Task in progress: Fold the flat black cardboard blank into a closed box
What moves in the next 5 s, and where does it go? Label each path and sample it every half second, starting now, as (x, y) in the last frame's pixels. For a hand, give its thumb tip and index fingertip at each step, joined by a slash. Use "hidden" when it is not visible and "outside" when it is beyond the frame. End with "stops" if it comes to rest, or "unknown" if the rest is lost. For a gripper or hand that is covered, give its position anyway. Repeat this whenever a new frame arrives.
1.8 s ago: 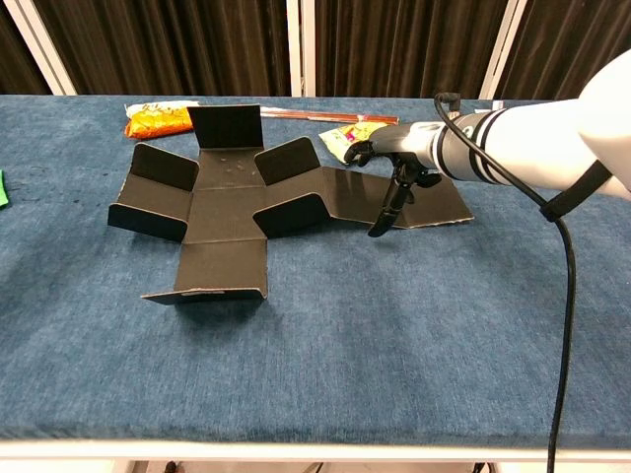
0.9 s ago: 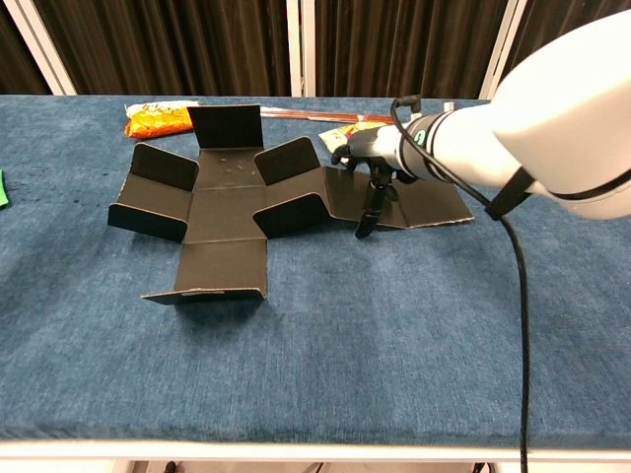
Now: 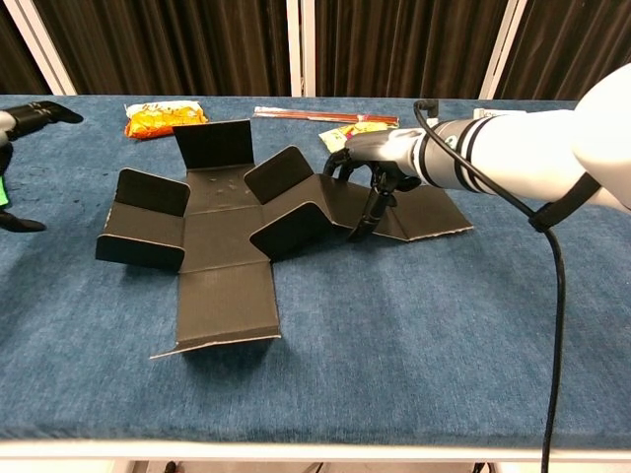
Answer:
black cardboard box: (260, 227) (257, 227) (258, 223) (264, 217) (264, 222) (258, 227) (248, 232) (248, 223) (241, 217) (236, 210) (229, 200)
left robot hand: (44, 228)/(82, 119) (83, 230)/(118, 124) (131, 226)/(149, 119) (168, 223)/(170, 118) (166, 241)/(178, 134) (175, 238)/(187, 153) (174, 240)/(194, 163) (177, 244)/(193, 171) (186, 247)/(189, 177) (194, 245)/(182, 177) (192, 238)/(175, 171)
right robot hand: (351, 239)/(326, 176) (348, 240)/(321, 178) (342, 239)/(313, 177) (337, 236)/(305, 174) (344, 231)/(301, 169) (348, 215)/(286, 157) (336, 202)/(258, 153) (321, 188)/(227, 145) (309, 179)/(209, 140) (300, 173)/(201, 130) (300, 173)/(197, 104)

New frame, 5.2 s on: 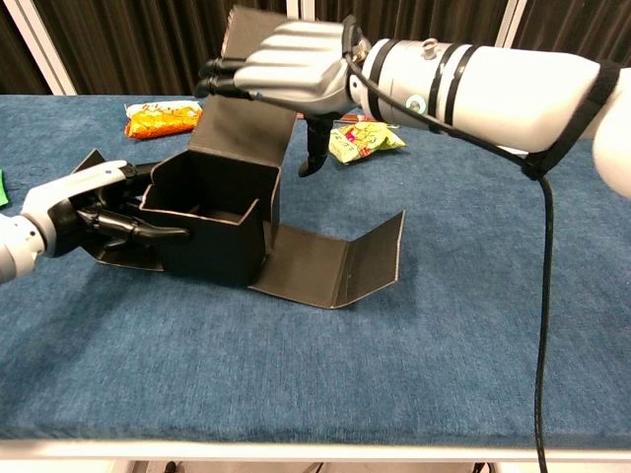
black cardboard box: (225, 195) (183, 138) (113, 59) (123, 61) (133, 81) (160, 125) (179, 172) (192, 210) (191, 215) stops
left robot hand: (189, 234)/(173, 167) (136, 163)/(110, 120) (81, 35)/(59, 25) (94, 33)/(74, 25) (108, 67)/(84, 54) (138, 133)/(115, 95) (165, 195)/(145, 137) (182, 244)/(173, 175) (181, 256)/(178, 183) (184, 251)/(179, 181) (185, 251)/(179, 181)
right robot hand: (302, 174)/(196, 91) (359, 95)/(375, 5) (409, 46)/(434, 0) (251, 35)/(256, 0) (220, 47)/(202, 0) (231, 124)/(200, 46) (253, 195)/(181, 131) (262, 231)/(194, 186) (260, 242)/(189, 202) (262, 246)/(191, 205) (261, 256)/(193, 212)

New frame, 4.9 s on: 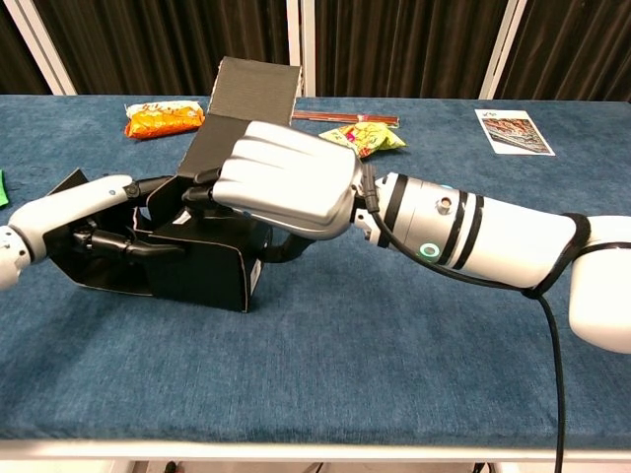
black cardboard box: (194, 219) (193, 218) (197, 218) (197, 215) (197, 211) (200, 202) (203, 195) (209, 188) (198, 167) (197, 146) (199, 137)
left robot hand: (184, 251)/(179, 180) (185, 246)/(179, 182) (185, 247)/(178, 181) (186, 243)/(178, 179) (189, 246)/(180, 178) (190, 243)/(181, 172) (192, 240)/(183, 170) (192, 233)/(185, 165) (191, 205)/(177, 147) (196, 177)/(175, 122) (200, 168)/(175, 113)
right robot hand: (260, 255)/(192, 212) (264, 258)/(195, 216) (277, 269)/(209, 224) (282, 272)/(218, 227) (281, 267)/(229, 228) (276, 253)/(228, 218) (287, 242)/(226, 194) (314, 238)/(234, 148) (328, 229)/(322, 133) (267, 208)/(293, 123) (233, 187)/(271, 107)

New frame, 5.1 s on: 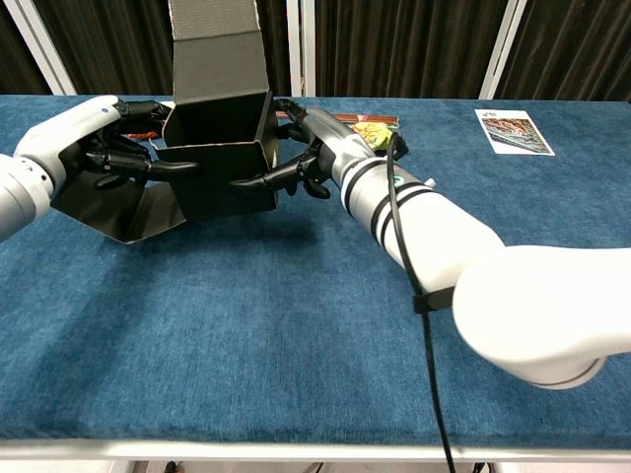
black cardboard box: (199, 136) (217, 113) (242, 57) (237, 47) (237, 91) (235, 100) (235, 110) (235, 119) (239, 143) (247, 167) (260, 174)
left robot hand: (200, 168)/(175, 112) (180, 169)/(166, 104) (129, 137)/(114, 56) (155, 231)/(175, 165) (152, 129)/(160, 39) (162, 119)/(185, 23) (171, 128)/(202, 50) (180, 160)/(214, 93) (188, 193)/(221, 133) (199, 238)/(231, 180) (208, 254)/(238, 186)
right robot hand: (231, 184)/(270, 104) (228, 156)/(280, 96) (265, 89)/(317, 45) (267, 72)/(317, 39) (258, 126)/(308, 78) (253, 138)/(300, 85) (249, 150)/(293, 89) (250, 159)/(285, 97) (257, 185)/(284, 122) (267, 217)/(286, 147) (283, 228)/(297, 154)

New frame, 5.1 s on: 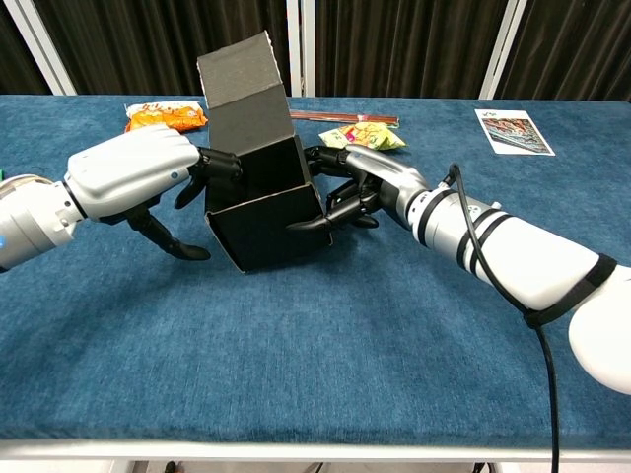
black cardboard box: (263, 174) (265, 176) (262, 176) (256, 164) (254, 148) (253, 136) (258, 140) (249, 150) (255, 166) stops
left robot hand: (210, 255)/(239, 185) (209, 257)/(241, 189) (214, 241)/(239, 189) (212, 233)/(233, 181) (197, 228)/(218, 158) (178, 221)/(208, 138) (168, 216)/(212, 119) (160, 200)/(185, 79) (165, 208)/(177, 100) (170, 233)/(179, 139) (197, 224)/(208, 144)
right robot hand: (287, 229)/(300, 155) (289, 231)/(302, 157) (286, 228)/(298, 154) (279, 220)/(293, 147) (277, 209)/(297, 138) (278, 201)/(302, 133) (281, 201)/(302, 133) (273, 205)/(291, 131) (290, 218)/(305, 136) (344, 154)/(342, 62) (386, 95)/(381, 11)

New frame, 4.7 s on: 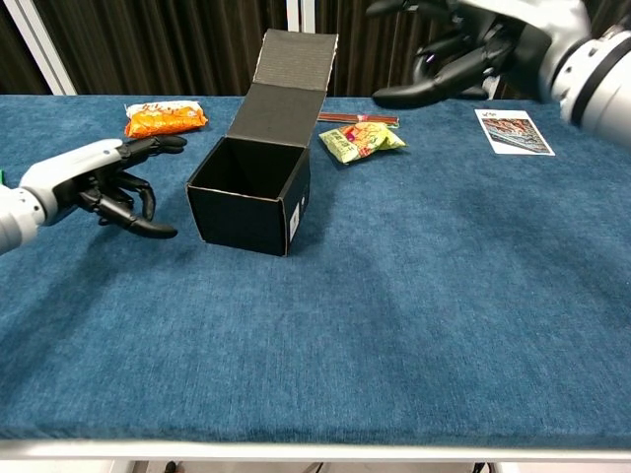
black cardboard box: (258, 168) (258, 168) (262, 164) (269, 133) (280, 126) (242, 181) (236, 189) (233, 196) (243, 196) (243, 189) (249, 185)
left robot hand: (176, 233)/(186, 142) (211, 219)/(222, 145) (233, 212)/(227, 151) (239, 183)/(219, 116) (246, 184)/(231, 102) (228, 206)/(197, 134) (201, 218)/(191, 137) (173, 222)/(177, 133) (142, 199)/(143, 106) (135, 192)/(137, 97) (114, 189)/(120, 87)
right robot hand: (373, 97)/(367, 11) (395, 94)/(390, 11) (407, 114)/(416, 8) (386, 137)/(409, 75) (340, 79)/(330, 25) (213, 137)/(218, 73) (221, 146)/(226, 79) (231, 160)/(232, 92) (248, 191)/(235, 128) (253, 191)/(238, 136) (273, 162)/(250, 96)

